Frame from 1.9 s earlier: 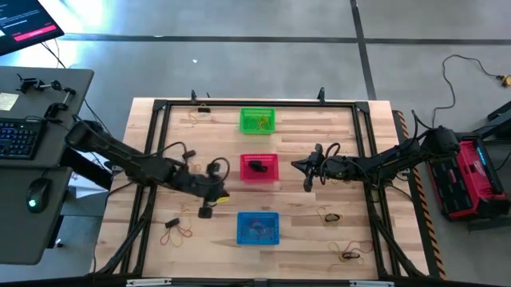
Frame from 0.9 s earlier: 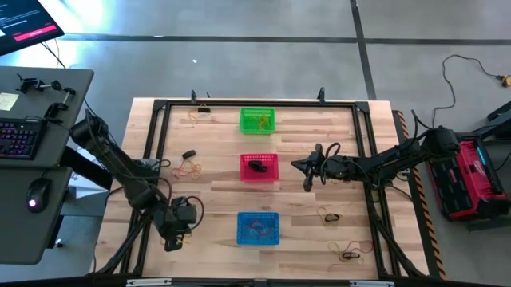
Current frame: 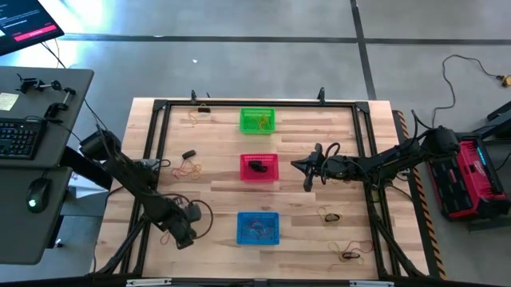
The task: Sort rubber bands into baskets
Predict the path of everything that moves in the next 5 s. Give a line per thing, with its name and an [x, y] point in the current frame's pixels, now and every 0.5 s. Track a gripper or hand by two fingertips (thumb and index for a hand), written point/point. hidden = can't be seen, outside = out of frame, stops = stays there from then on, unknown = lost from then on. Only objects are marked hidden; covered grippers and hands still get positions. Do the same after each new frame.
robot's left gripper: [187, 225]/[188, 229] [188, 225]/[189, 228] [188, 227]/[188, 231] [191, 231]/[192, 237] [194, 229]/[195, 235] [191, 228]/[193, 233] [190, 229]/[190, 229] [188, 215]/[188, 215] [189, 221]/[190, 223] [189, 227]/[191, 231] [186, 229]/[188, 233]

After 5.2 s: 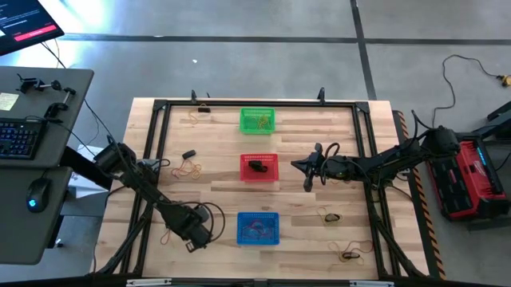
yellow rubber band: [182, 227] [182, 227] [182, 227] [178, 230] [177, 230] [178, 230] [180, 226] hidden hidden [238, 155] [252, 125]
robot's left gripper: [186, 229]/[187, 231] [184, 226]/[184, 226] [181, 223]/[182, 225] [181, 224]/[182, 228] [179, 223]/[180, 227] [179, 225]/[179, 225] [182, 214]/[182, 214] [198, 195]/[198, 195] [215, 170]/[215, 170] [231, 139]/[231, 139] [242, 114]/[242, 114]

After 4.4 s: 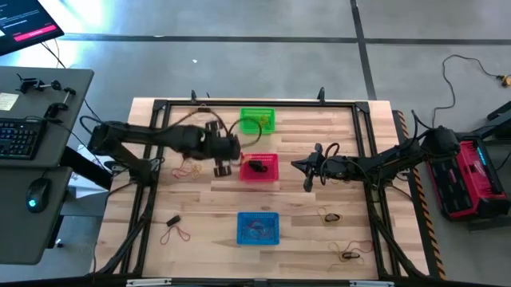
yellow rubber band: [235, 162] [251, 127] [259, 120] [260, 120] [259, 120] stops
human hand: outside outside outside [219, 285]/[221, 278] [214, 282]/[222, 271] [210, 283]/[218, 270] [207, 284]/[213, 272] [204, 283]/[211, 269] [205, 283]/[212, 269] [205, 281]/[215, 265] outside
robot's left gripper: [229, 146]/[229, 146] [240, 119]/[240, 119] [249, 107]/[249, 107] [254, 107]/[254, 107] [254, 112]/[254, 112] [254, 114]/[254, 114] [250, 118]/[250, 118] [251, 116]/[251, 116] [249, 116]/[249, 117] [246, 114]/[246, 118] [250, 114]/[250, 114]

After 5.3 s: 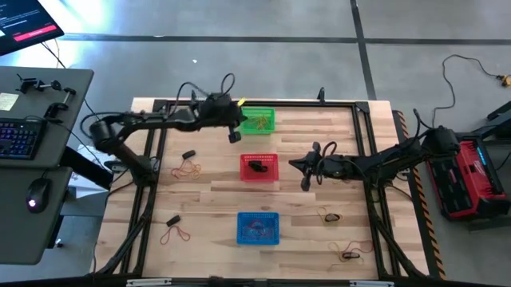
red rubber band: [341, 173] [341, 173] [341, 173] [341, 173] [341, 173] [341, 173] [339, 172] [330, 167] [322, 159] [313, 151] [314, 151]
yellow rubber band: [337, 174] [337, 174] [337, 174] [337, 174] [337, 174] [337, 174] [336, 174] [331, 174] [328, 173] stops
robot's left gripper: [247, 119]/[247, 119] [247, 138]/[247, 138] [247, 151]/[247, 151] stops
robot's right gripper: [289, 162]/[289, 162] [288, 171]/[288, 171] [309, 176]/[310, 175] [321, 165]/[324, 157] [324, 165]/[327, 157] [323, 168]/[325, 161] [321, 164]/[321, 164] [313, 160]/[313, 160] [319, 151]/[319, 151] [321, 144]/[321, 144] [322, 140]/[322, 140]

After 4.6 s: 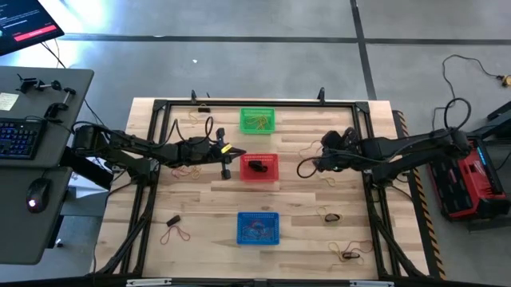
red rubber band: [311, 150] [314, 151] [317, 151] [291, 176] [278, 202] [265, 219] [255, 227] [255, 225] [258, 227] stops
robot's left gripper: [246, 152]/[246, 152] [246, 152]/[246, 152] [247, 156]/[247, 156] [245, 163]/[245, 163] stops
robot's right gripper: [321, 142]/[321, 142] [322, 140]/[322, 140] [317, 144]/[317, 144] [297, 166]/[297, 166] [283, 193]/[283, 193] [270, 208]/[270, 208] [259, 214]/[259, 214] [259, 217]/[259, 217] [261, 218]/[261, 218] [261, 218]/[261, 218] [260, 223]/[260, 223]

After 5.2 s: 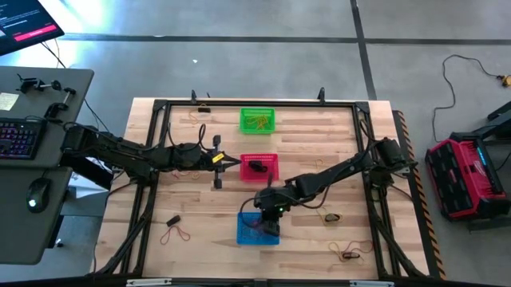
yellow rubber band: [324, 173] [324, 173] [324, 173] [324, 173] [324, 173] [324, 173] [324, 173] [324, 173] [320, 171] [306, 161] [291, 140]
robot's right gripper: [259, 223]/[259, 223] [259, 225]/[259, 220] [264, 216]/[264, 216] [265, 208]/[265, 208] [298, 185]/[298, 185] [317, 176]/[317, 175] [318, 177]/[321, 173] [317, 177]/[319, 174] [313, 171]/[313, 171] [293, 153]/[293, 153] [280, 128]/[280, 128]

